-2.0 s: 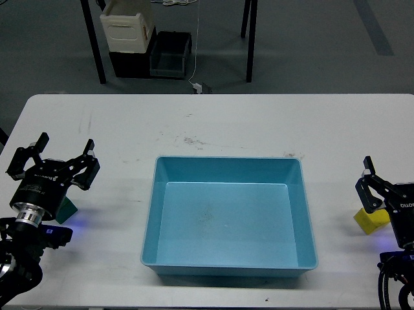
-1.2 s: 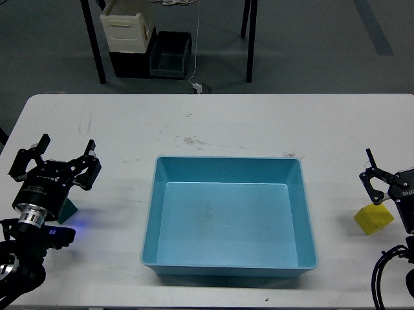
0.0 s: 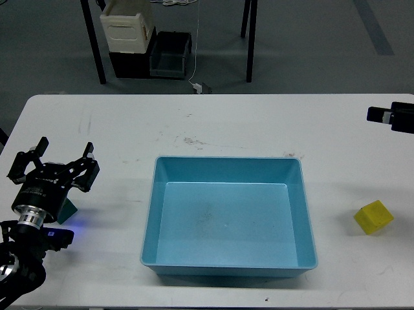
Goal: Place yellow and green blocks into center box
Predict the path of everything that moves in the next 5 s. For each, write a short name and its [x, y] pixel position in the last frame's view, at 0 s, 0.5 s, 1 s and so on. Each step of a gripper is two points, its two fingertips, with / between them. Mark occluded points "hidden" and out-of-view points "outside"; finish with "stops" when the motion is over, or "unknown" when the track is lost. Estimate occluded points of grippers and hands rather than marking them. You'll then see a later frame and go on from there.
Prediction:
yellow block: [374, 217] [374, 217] [374, 217] [374, 217] [374, 217] [374, 217] [371, 207] [352, 112] [297, 139] [264, 186] [250, 206]
left gripper: [45, 138]/[90, 143] [46, 143]/[91, 147] [47, 144]/[92, 148] [47, 144]/[91, 148] [47, 145]/[91, 149] [47, 145]/[91, 149] [46, 146]/[90, 150] [44, 146]/[89, 150] [44, 146]/[89, 149] [41, 144]/[86, 147] [33, 140]/[79, 144]
right gripper: [367, 114]/[392, 107] [396, 215]/[413, 197] [387, 217]/[413, 200] [372, 217]/[399, 200] [364, 217]/[389, 202] [364, 223]/[385, 208] [361, 214]/[381, 201] [339, 121]/[365, 106] [290, 153]/[309, 126] [260, 200]/[270, 172] [239, 206]/[250, 177]

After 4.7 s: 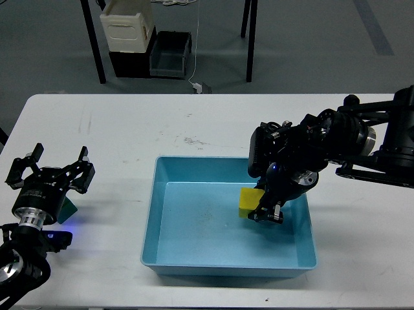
yellow block: [252, 203] [249, 209] [245, 214] stops
green block: [59, 207] [59, 207] [59, 207] [59, 207] [59, 207] [59, 207] [59, 207] [59, 207] [59, 207] [59, 207] [58, 198]
left gripper: [40, 144]/[85, 147] [28, 136]/[74, 141] [15, 128]/[64, 135] [0, 86]/[16, 90] [17, 44]/[18, 59] [65, 71]/[55, 81] [92, 159]/[69, 138] [77, 201]/[55, 174] [68, 211]/[47, 185] [71, 212]/[52, 191] [71, 204]/[53, 186]
right gripper: [248, 216]/[257, 189] [232, 197]/[244, 167] [215, 178]/[230, 145] [167, 92]/[191, 71] [204, 35]/[217, 44] [319, 34]/[334, 50] [386, 81]/[413, 77] [396, 99]/[413, 96] [395, 102]/[413, 99] [396, 105]/[413, 103] [396, 108]/[413, 105]

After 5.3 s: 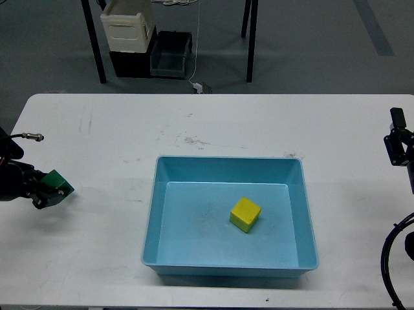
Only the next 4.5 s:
green block: [56, 187] [99, 113] [186, 150] [196, 196] [192, 198] [195, 205] stops
left gripper: [69, 192]/[50, 175] [109, 120]/[89, 104] [193, 163]/[181, 135] [204, 208]/[195, 181] [202, 210]/[194, 183] [212, 200]/[201, 170] [209, 131]/[187, 105] [132, 73]/[102, 41] [92, 105]/[43, 93] [95, 128]/[47, 126]
right gripper: [396, 108]/[413, 106] [398, 110]/[413, 107] [398, 112]/[413, 109] [396, 112]/[413, 109] [395, 112]/[413, 109] [389, 111]/[413, 108] [375, 102]/[413, 99] [366, 98]/[413, 96] [366, 134]/[413, 132] [374, 148]/[413, 147]

